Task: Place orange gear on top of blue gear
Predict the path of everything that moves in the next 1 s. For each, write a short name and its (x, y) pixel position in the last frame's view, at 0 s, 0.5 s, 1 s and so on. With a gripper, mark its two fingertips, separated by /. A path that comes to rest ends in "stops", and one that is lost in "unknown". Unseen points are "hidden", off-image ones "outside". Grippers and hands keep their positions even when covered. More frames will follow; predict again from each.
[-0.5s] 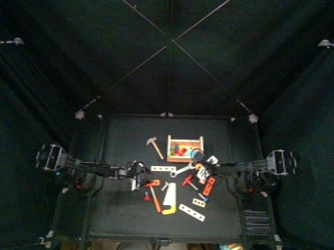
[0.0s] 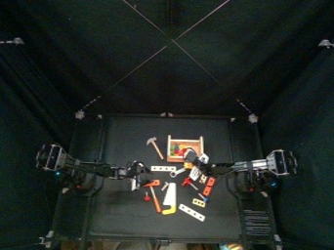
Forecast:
orange gear: (188, 165) (187, 154) (187, 153)
right gripper: (186, 168)/(189, 163) (185, 157)/(188, 152) (184, 157)/(188, 150)

